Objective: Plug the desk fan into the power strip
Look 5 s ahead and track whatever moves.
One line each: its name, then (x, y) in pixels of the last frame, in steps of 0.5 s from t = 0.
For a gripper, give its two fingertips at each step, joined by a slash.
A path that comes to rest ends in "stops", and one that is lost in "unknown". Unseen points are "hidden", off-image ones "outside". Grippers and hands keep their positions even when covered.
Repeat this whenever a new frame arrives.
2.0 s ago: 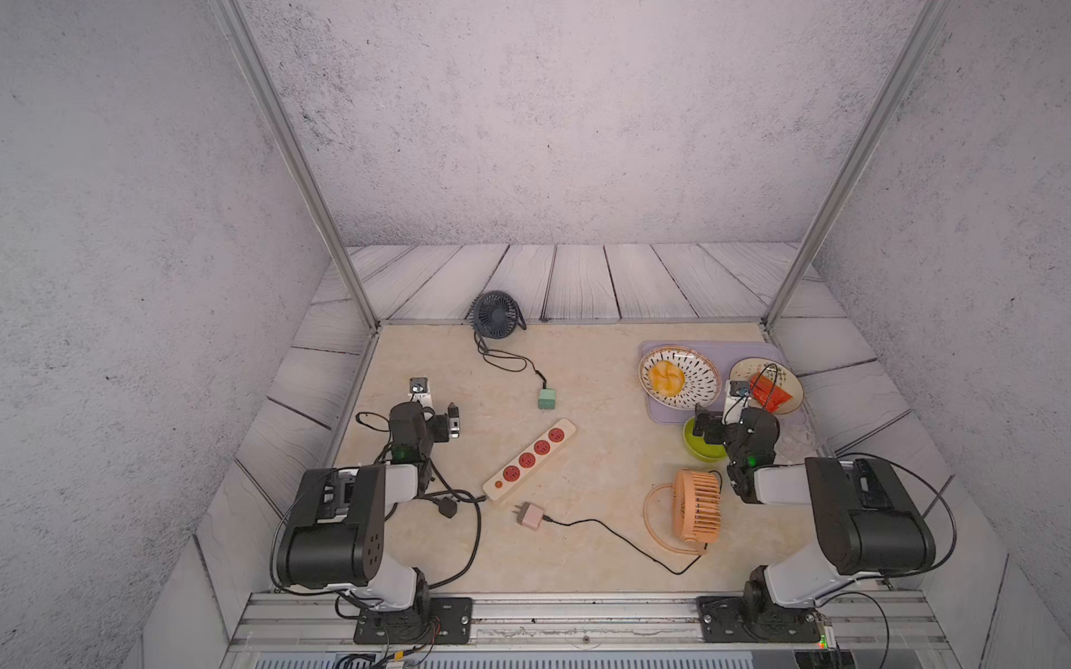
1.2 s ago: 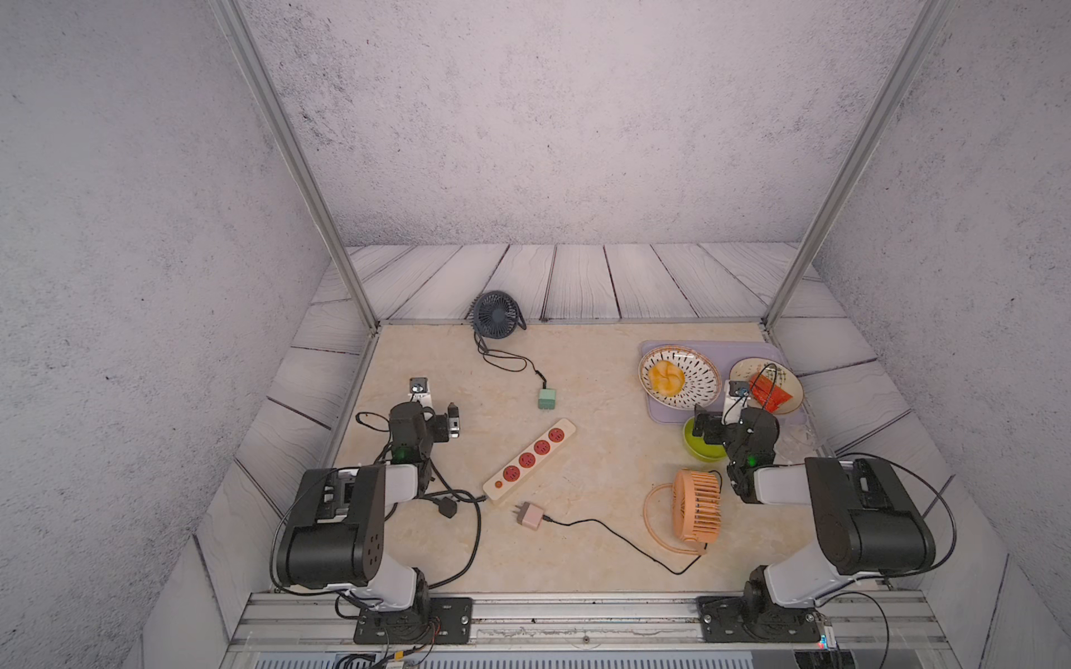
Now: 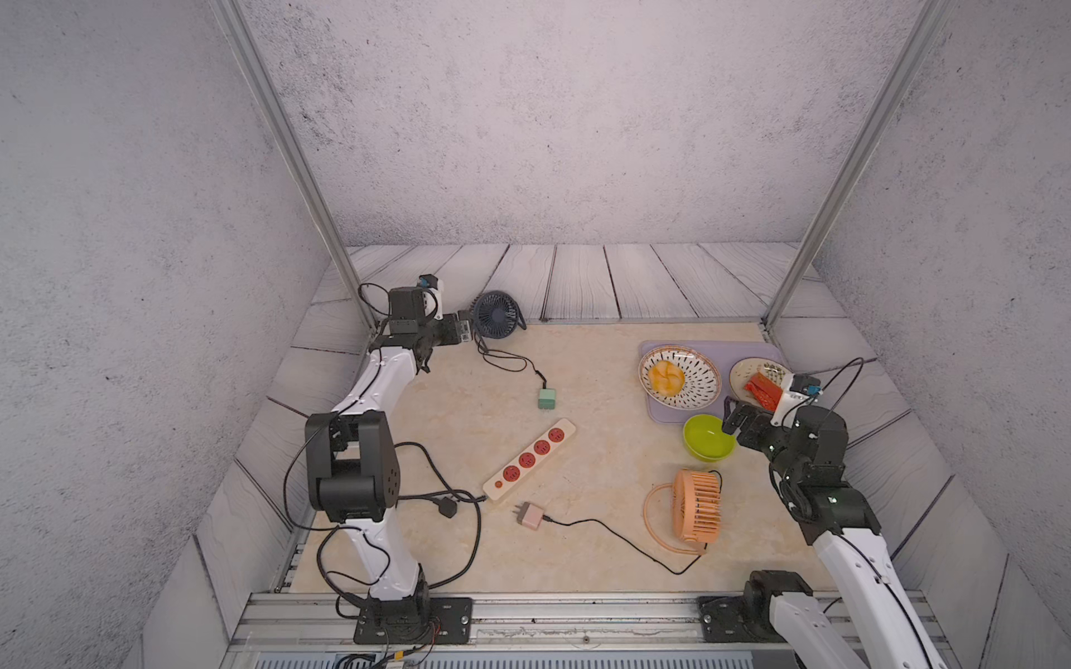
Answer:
dark blue desk fan: (495, 313) (495, 313) (499, 311) (505, 311) (515, 313) (544, 326) (580, 351) (607, 385) stops
robot's left gripper: (441, 323)/(474, 320) (462, 325)/(488, 317) (472, 321)/(499, 312) (487, 326)/(505, 320) (493, 328)/(511, 323) (524, 341)/(540, 336) (565, 360)/(580, 362) (584, 384)/(595, 389) (576, 355)/(596, 365) (537, 384)/(567, 393) (536, 421)/(568, 439)

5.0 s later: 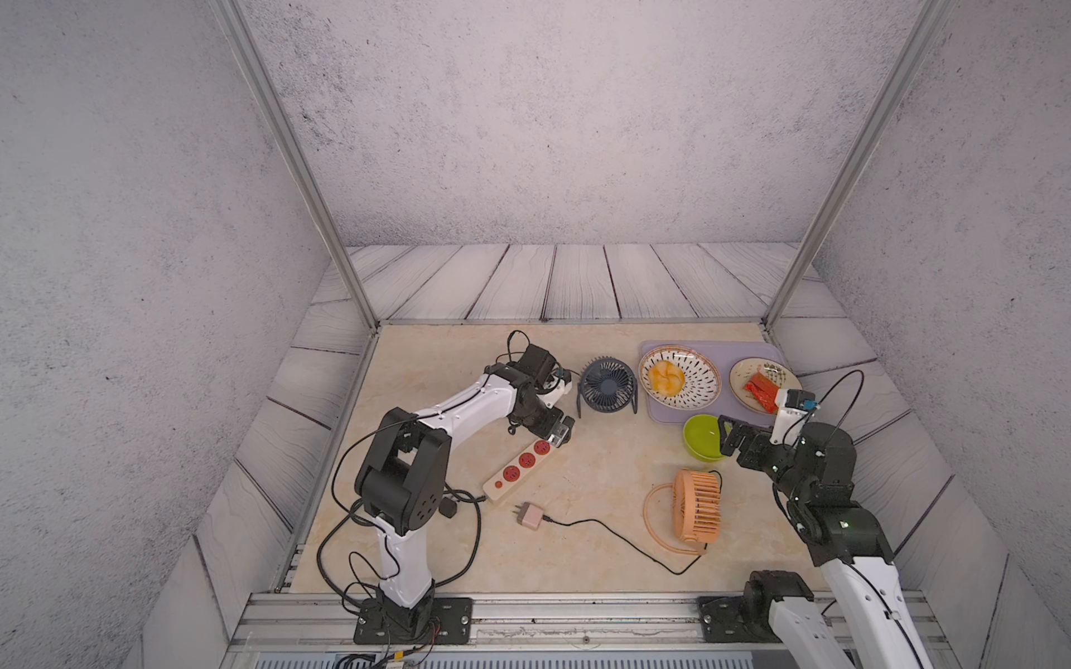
robot's left gripper: (536, 421)/(568, 439) (530, 441)/(560, 453) (530, 441)/(549, 446) (509, 438)/(529, 438) (501, 439)/(526, 437) (500, 399)/(539, 404) (519, 393)/(555, 403) (532, 398)/(561, 410) (539, 397)/(555, 404) (535, 393)/(550, 401) (527, 364)/(544, 374)

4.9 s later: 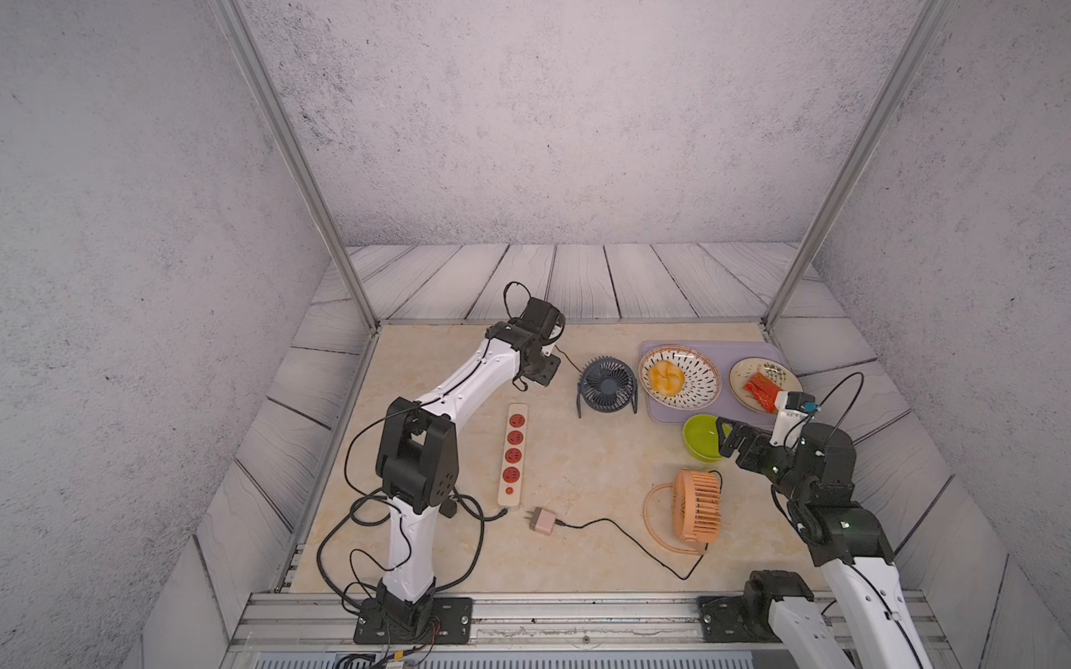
green plug adapter: hidden (530, 378) (532, 414) (541, 438) (552, 444) (563, 443) (569, 441) (574, 439) stops
robot's left gripper: (530, 365)/(546, 373) (523, 377)/(538, 390) (532, 412)/(537, 431) (535, 433)/(533, 455) (554, 440)/(552, 463) (564, 439)/(562, 462) (568, 433)/(567, 456) stops
robot's right gripper: (718, 420)/(759, 433) (696, 408)/(728, 412) (662, 421)/(685, 397) (612, 460)/(619, 419) (587, 462)/(594, 421) (576, 457)/(583, 422) (573, 454)/(578, 428) (572, 449)/(575, 433) (584, 449)/(587, 433) stops

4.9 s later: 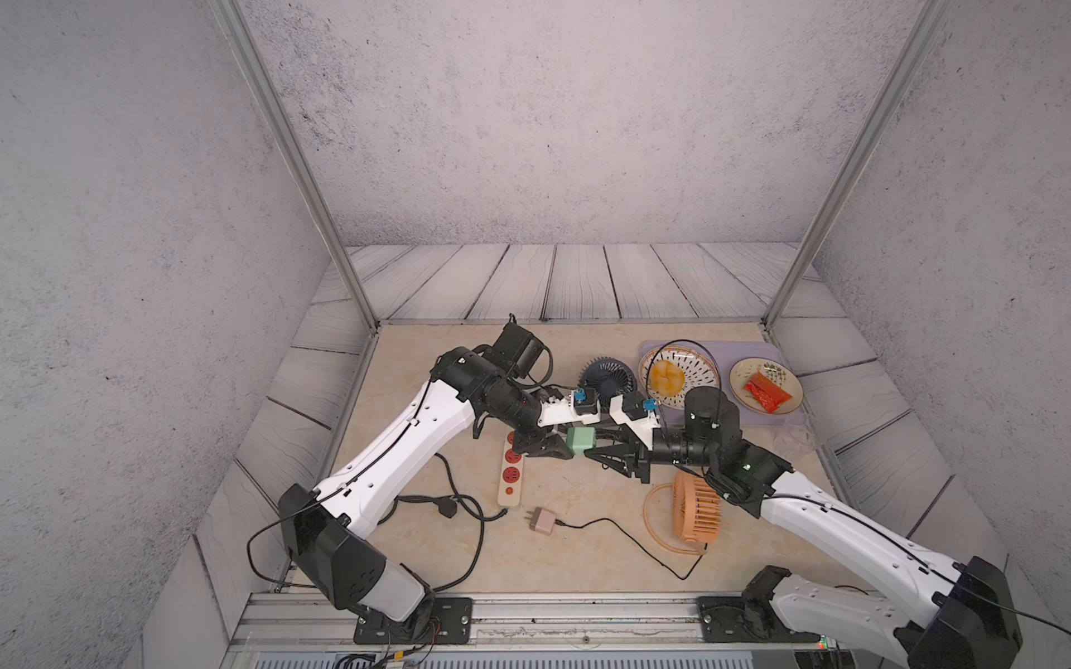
green plug adapter: (581, 438) (583, 439) (585, 439) (586, 433) (575, 421) (554, 413) (532, 405) (528, 403) (522, 411) (523, 413) (544, 412)
robot's left gripper: (572, 434)/(571, 456) (574, 434)/(573, 457) (576, 435)/(574, 457) (574, 425)/(575, 454) (496, 364)/(524, 397) (446, 382)/(487, 393) (445, 401)/(484, 403) (432, 403)/(472, 401) (429, 406)/(467, 400) (443, 415)/(474, 406) (496, 431)/(515, 420)
robot's right gripper: (585, 453)/(589, 432) (581, 459)/(584, 434) (581, 455)/(584, 430) (582, 449)/(585, 432) (572, 435)/(574, 419) (553, 427)/(554, 413) (529, 417)/(530, 404) (518, 409)/(520, 397) (515, 422)/(517, 410) (519, 422)/(520, 410) (536, 403)/(539, 391)

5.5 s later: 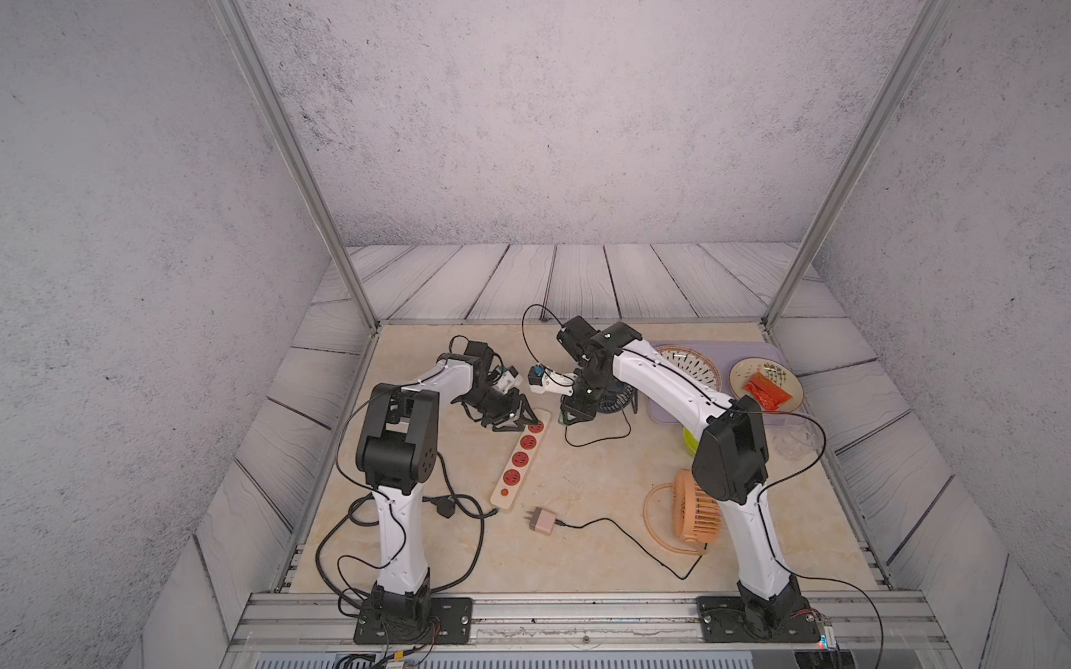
green plug adapter: (569, 410) (573, 419) (568, 424) (564, 427) (561, 430) stops
robot's left gripper: (525, 430)/(538, 424) (539, 449)/(553, 445) (480, 413)/(500, 406) (451, 410)/(487, 408) stops
robot's right gripper: (565, 423)/(569, 411) (572, 436)/(578, 426) (565, 434)/(574, 425) (560, 440)/(569, 431) stops

